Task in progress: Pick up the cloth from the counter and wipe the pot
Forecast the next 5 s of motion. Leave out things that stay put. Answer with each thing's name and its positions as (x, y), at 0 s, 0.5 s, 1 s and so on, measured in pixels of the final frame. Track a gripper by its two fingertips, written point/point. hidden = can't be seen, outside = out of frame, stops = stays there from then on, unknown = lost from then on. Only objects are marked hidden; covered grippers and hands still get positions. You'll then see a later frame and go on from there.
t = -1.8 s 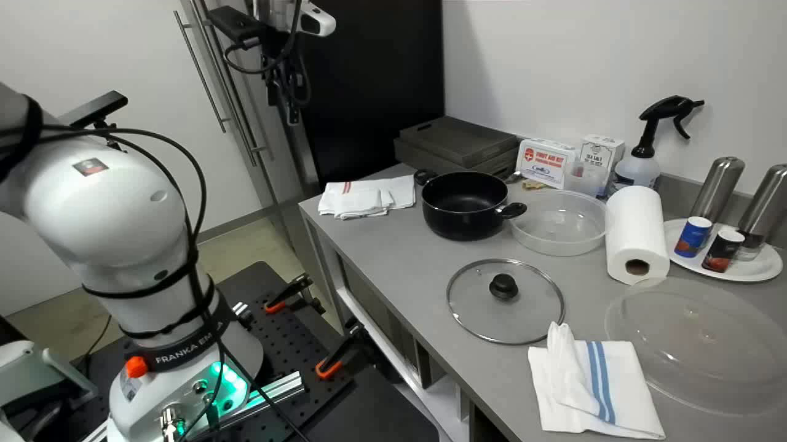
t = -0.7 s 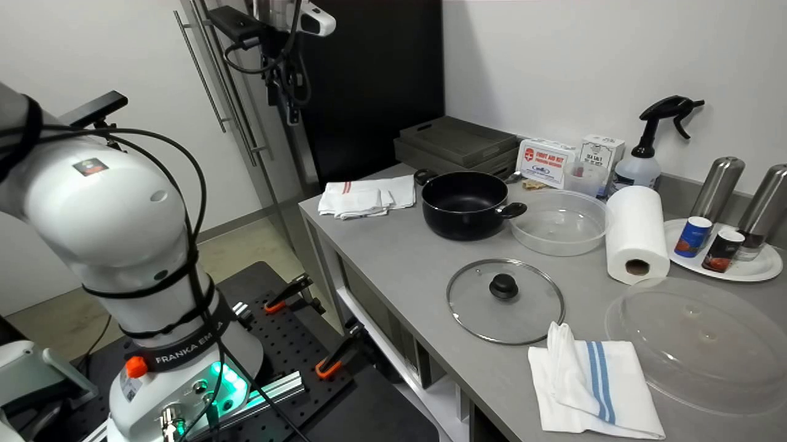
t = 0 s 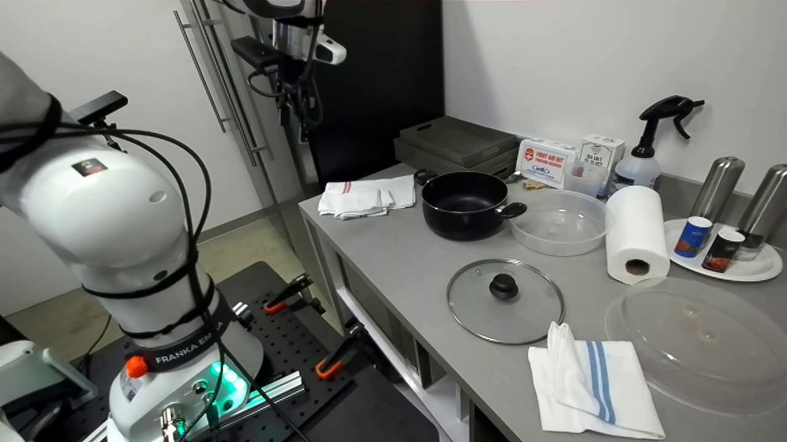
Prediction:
gripper: (305, 142)/(287, 125) (316, 156)/(297, 143) (338, 167)/(318, 159) (354, 180)/(336, 174) (369, 193)/(352, 186) (377, 205)/(361, 196) (374, 202)/(359, 191) (386, 204)/(370, 192) (382, 214)/(366, 202) stops

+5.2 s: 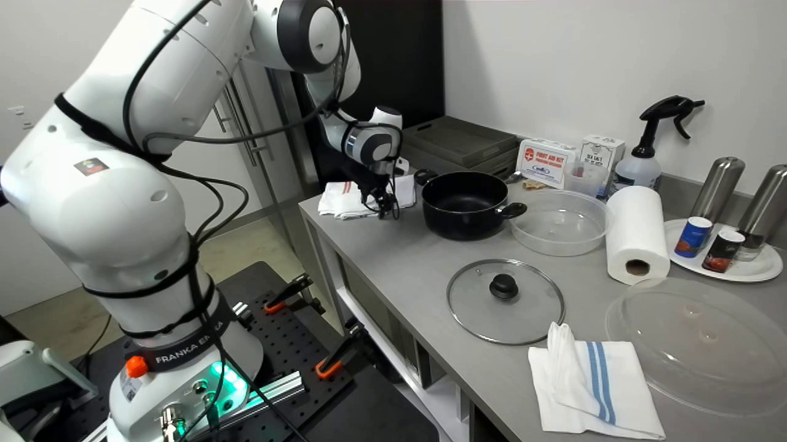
small white cloth: (363, 204) (363, 204) (363, 204) (363, 204) (362, 201) (355, 189) (354, 171) (384, 156) (421, 150) (452, 155) (459, 182)
gripper: (381, 216)/(365, 203) (379, 216)/(363, 202) (376, 215)/(360, 202) (372, 214)/(364, 206) (367, 208)/(364, 206) (357, 189)/(354, 187) (354, 169)/(351, 167) (382, 155)/(379, 154) (420, 148)/(417, 146) (447, 153)/(446, 151) (453, 180)/(452, 178)

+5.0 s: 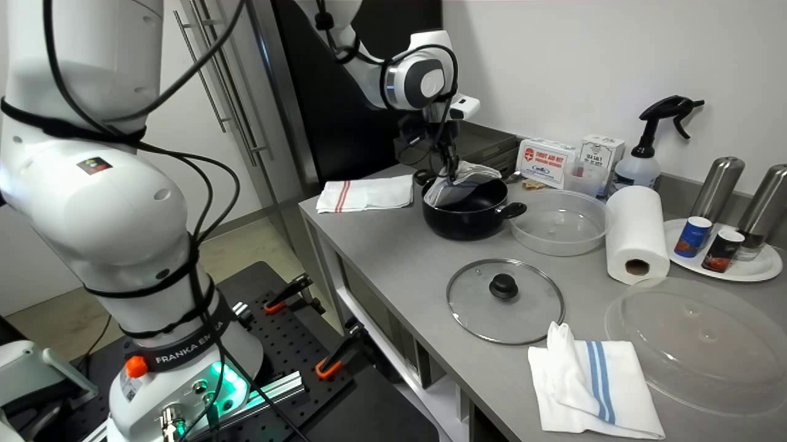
small white cloth: (459, 182) (461, 197) (462, 203) (464, 208) (464, 208) (464, 208) (465, 209) (467, 209) (465, 208) (460, 205) (454, 202)
gripper: (453, 180)/(452, 178) (453, 197)/(451, 195) (457, 207)/(456, 205) (462, 221)/(461, 220) (462, 229)/(461, 227) (462, 229)/(460, 227) (461, 227)/(460, 226) (461, 228)/(460, 226) (461, 228)/(459, 226) (453, 221)/(452, 219) (443, 215)/(441, 213)

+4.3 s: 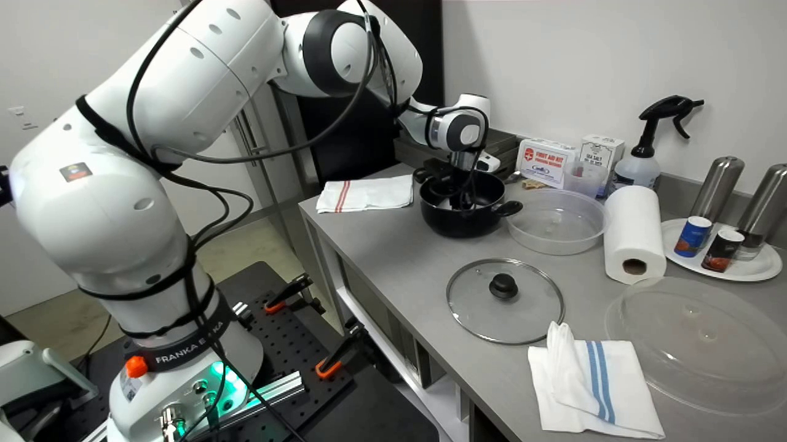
small white cloth: (462, 206) (456, 203) (449, 200) (448, 198) (453, 200) (456, 200) (454, 200) (452, 200) (452, 201) (448, 204) (443, 204)
gripper: (457, 224)/(456, 222) (446, 217)/(444, 215) (440, 213)/(438, 211) (445, 215)/(443, 213) (463, 216)/(461, 214) (459, 215)/(457, 213) (440, 212)/(438, 210) (449, 214)/(447, 212) (462, 216)/(460, 214) (442, 217)/(440, 215) (432, 212)/(430, 210)

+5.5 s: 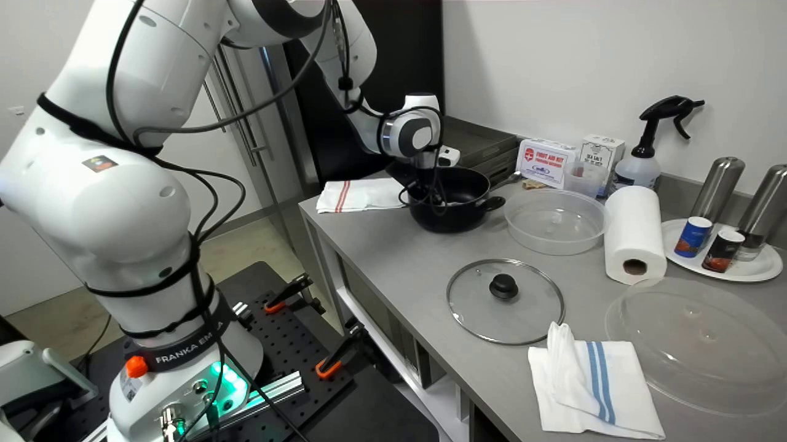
small white cloth: (443, 206) (446, 206) (446, 200) (446, 192) (449, 184) (453, 176) (458, 167) (460, 170) (450, 183) (431, 203) (412, 231)
gripper: (432, 218)/(430, 216) (444, 220)/(442, 218) (447, 217)/(445, 216) (443, 200)/(441, 199) (436, 182)/(434, 180) (441, 163)/(439, 161) (449, 162)/(447, 159) (452, 171)/(450, 168) (441, 183)/(440, 178) (419, 202)/(419, 197) (401, 234)/(401, 230)

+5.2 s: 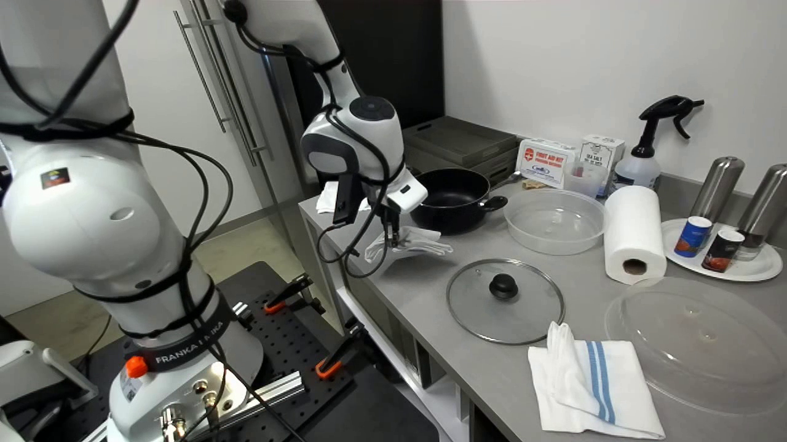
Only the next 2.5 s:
small white cloth: (405, 244) (397, 254) (402, 261) (407, 262) stops
gripper: (396, 243)/(395, 239) (386, 253)/(386, 249) (394, 267)/(394, 264) (404, 264)/(403, 261) (407, 259)/(406, 255) (411, 262)/(406, 248)

